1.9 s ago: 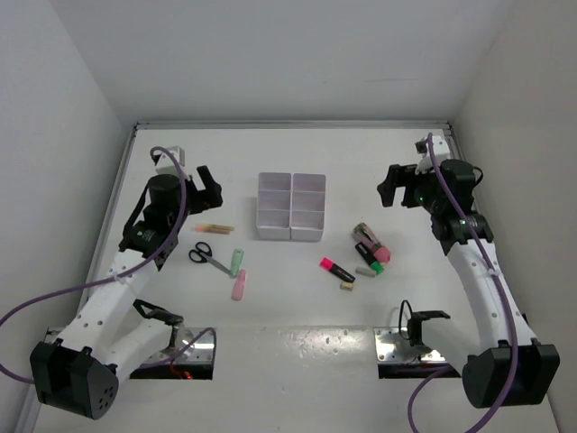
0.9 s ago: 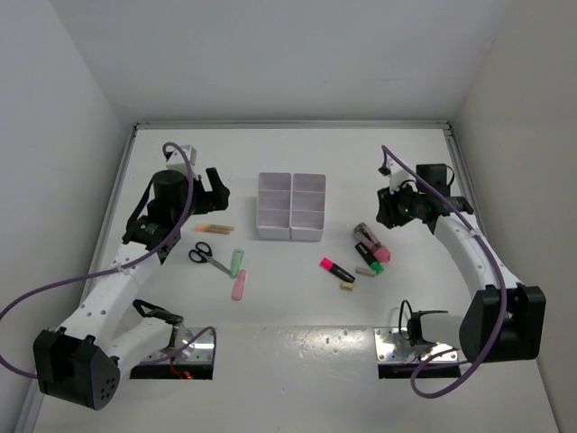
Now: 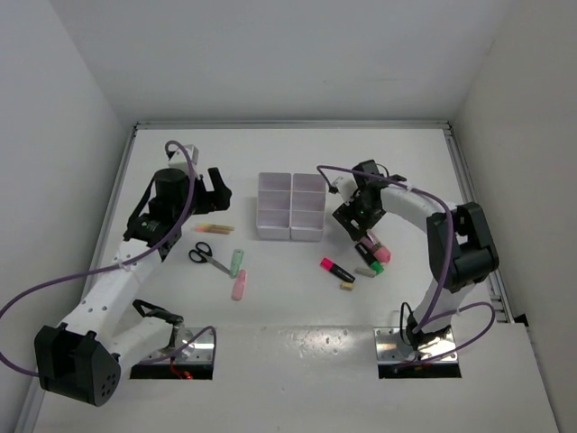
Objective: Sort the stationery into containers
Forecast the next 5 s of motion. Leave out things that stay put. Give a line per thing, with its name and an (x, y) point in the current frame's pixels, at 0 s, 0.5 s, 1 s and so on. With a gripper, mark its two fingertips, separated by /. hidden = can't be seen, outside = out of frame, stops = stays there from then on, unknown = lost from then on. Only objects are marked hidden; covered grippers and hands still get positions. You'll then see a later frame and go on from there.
pink-capped pencil tube: (371, 243) (372, 243) (373, 236) (332, 176) (305, 172) (304, 174) (305, 178) (307, 182) stops
robot's left gripper: (201, 193)/(230, 191) (201, 194)/(230, 192) (201, 194)/(230, 193) (201, 195)/(230, 193) (198, 195)/(227, 194) (199, 196)/(228, 194) (199, 196)/(229, 195) (199, 196)/(229, 194) (198, 196)/(228, 195) (207, 208)/(223, 202) (201, 223)/(205, 220)
robot's right gripper: (354, 238)/(370, 222) (360, 240)/(371, 229) (360, 230)/(371, 219) (316, 166)/(324, 152) (292, 172)/(293, 156) (292, 175)/(292, 159) (296, 181)/(297, 166) (299, 187)/(301, 168) (299, 183)/(303, 160) (311, 161)/(324, 140) (332, 195)/(333, 194)

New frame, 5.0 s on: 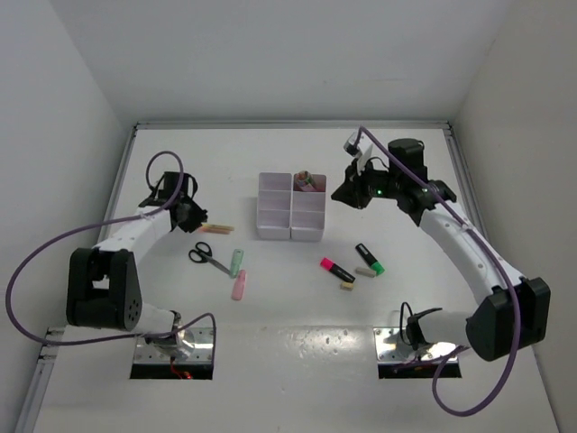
slim yellow highlighter: (215, 226) (215, 226) (215, 226) (215, 226) (215, 226) (215, 226) (215, 226) (215, 225) (215, 224) (214, 227) (222, 201)
robot's left gripper: (201, 223)/(205, 220) (203, 225)/(210, 215) (206, 226)/(212, 216) (204, 219)/(208, 212) (204, 222)/(208, 215) (203, 225)/(208, 218) (203, 227)/(208, 220) (205, 227)/(209, 219) (205, 223)/(209, 218) (206, 227)/(207, 225) (216, 192)/(217, 191)

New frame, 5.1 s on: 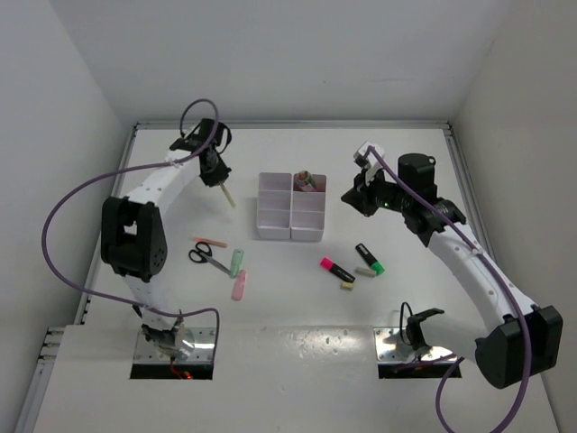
slim yellow highlighter: (225, 192) hidden hidden hidden hidden hidden hidden (282, 189) stops
robot's left gripper: (220, 183)/(222, 182) (251, 154)/(253, 153) (265, 161)/(267, 161) (269, 159)/(271, 158) (269, 162)/(275, 160) (271, 166)/(272, 166) (205, 217)/(223, 198) (197, 241)/(204, 230) (188, 245)/(195, 234) (189, 243)/(196, 233) (191, 241)/(197, 232)
robot's right gripper: (342, 197)/(343, 195) (347, 194)/(350, 192) (348, 194)/(350, 192) (348, 194)/(350, 191) (347, 194)/(351, 191) (342, 199)/(356, 186) stops

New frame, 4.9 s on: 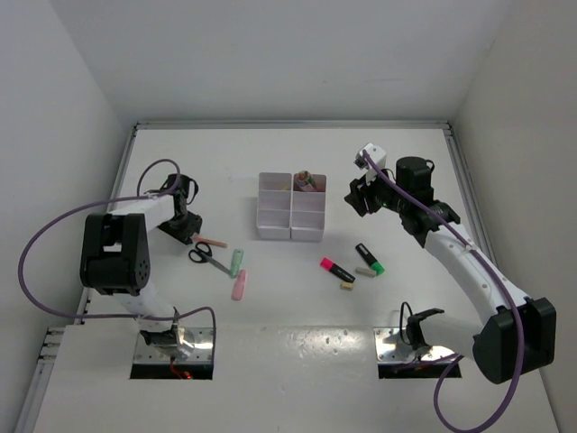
slim orange highlighter: (209, 241) (208, 240) (207, 219) (265, 189) hidden hidden hidden hidden hidden hidden (274, 188)
robot's left gripper: (191, 242)/(197, 233) (193, 236)/(196, 232) (196, 215)/(197, 213) (260, 157)/(262, 157) (281, 147)/(283, 146) (276, 150)/(278, 149) (272, 152)/(274, 152) (271, 153)/(273, 152) (268, 162)/(272, 161) (263, 165)/(271, 163) (237, 165)/(270, 163)
robot's right gripper: (346, 197)/(357, 186) (346, 197)/(357, 186) (346, 196)/(357, 186) (349, 196)/(359, 187) (350, 195)/(360, 187) (350, 195)/(360, 187) (351, 195)/(360, 187) (350, 195)/(360, 187) (350, 195)/(360, 186) (349, 196)/(361, 185) (358, 201)/(360, 198)

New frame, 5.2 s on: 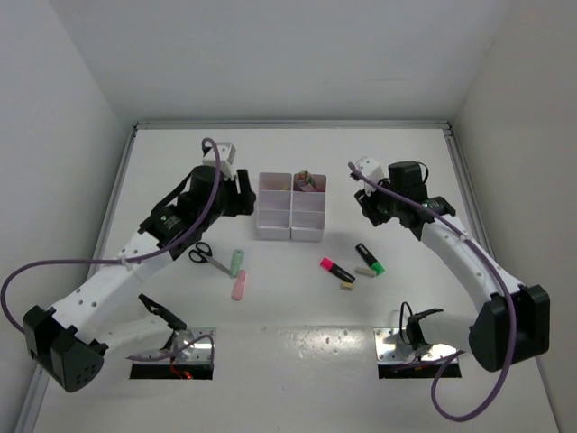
black highlighter with green cap: (370, 259) (370, 259) (370, 259) (370, 259) (370, 260) (372, 244) (343, 204) (313, 194) (307, 199) (307, 200) hidden
robot's left gripper: (233, 193)/(254, 194) (223, 207)/(252, 213) stops
robot's right gripper: (364, 213)/(373, 204) (364, 244)/(377, 232) (360, 252)/(371, 242) (358, 257)/(367, 248) (360, 255)/(365, 250) (362, 239)/(367, 235) (332, 179)/(337, 173) (303, 188)/(305, 180) (298, 200)/(298, 192) (300, 195)/(301, 187) (303, 199)/(304, 188)

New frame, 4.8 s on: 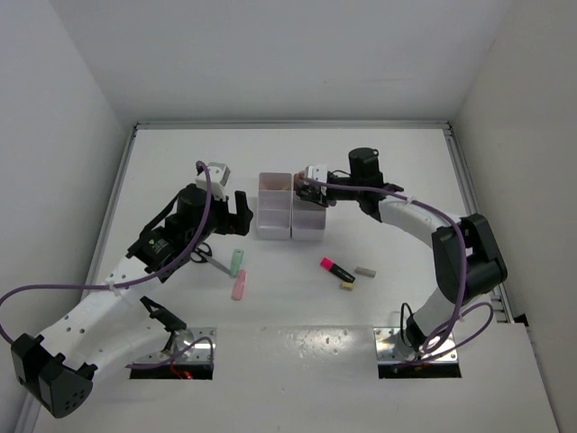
black highlighter with pink cap: (338, 271) (338, 271) (338, 271) (338, 271) (338, 271) (337, 272) (330, 264) (308, 228) hidden hidden hidden
robot's left gripper: (221, 207)/(251, 213) (222, 207)/(252, 213) (233, 210)/(253, 216) (231, 208)/(256, 217) stops
robot's right gripper: (301, 196)/(302, 188) (304, 201)/(305, 192) (324, 221)/(334, 198) (339, 277)/(347, 259) (328, 274)/(336, 257) (327, 274)/(333, 263) (328, 275)/(330, 269) (295, 210)/(297, 201) (284, 205)/(284, 197) (291, 202)/(291, 194) (299, 201)/(299, 193)

